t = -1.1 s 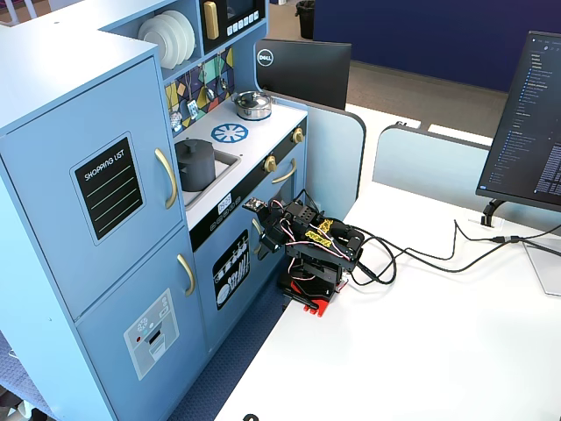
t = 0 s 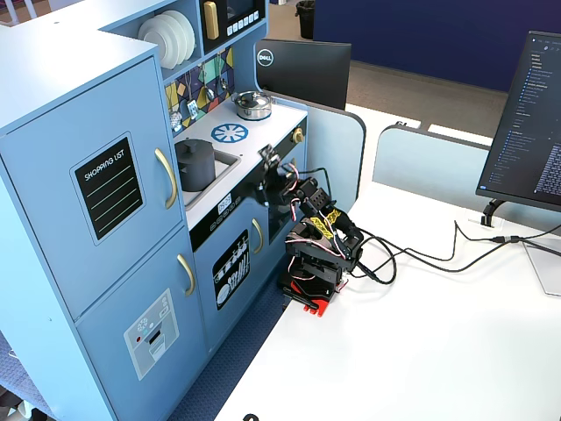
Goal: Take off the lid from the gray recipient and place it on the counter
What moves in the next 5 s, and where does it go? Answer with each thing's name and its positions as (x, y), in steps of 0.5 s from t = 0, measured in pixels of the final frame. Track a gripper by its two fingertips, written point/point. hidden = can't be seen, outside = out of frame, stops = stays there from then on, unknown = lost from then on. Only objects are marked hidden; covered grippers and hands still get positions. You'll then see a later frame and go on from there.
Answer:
gray pot lid: (194, 150) (194, 150) (194, 150) (194, 150) (193, 147) (192, 143) (212, 121) (234, 118) (243, 130) (245, 140) (245, 144)
black robot gripper: (240, 192)/(245, 183) (211, 158)/(225, 149) (196, 155)/(211, 143) (185, 155)/(200, 143) (182, 151)/(193, 141) (183, 145)/(187, 139) (205, 121)/(210, 116) (228, 117)/(234, 114) (237, 128)/(243, 125) (238, 138)/(244, 135) (234, 141)/(244, 138)

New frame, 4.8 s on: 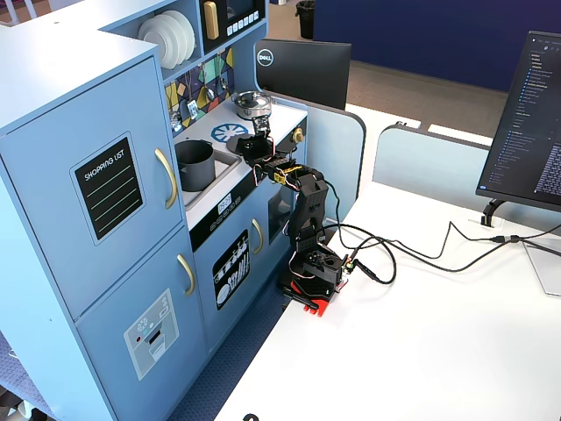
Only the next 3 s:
black robot gripper: (238, 142)/(244, 139) (229, 140)/(244, 137) (229, 134)/(250, 128) (229, 127)/(256, 120) (240, 191)/(254, 186) (253, 248)/(255, 244) (259, 260)/(261, 256)

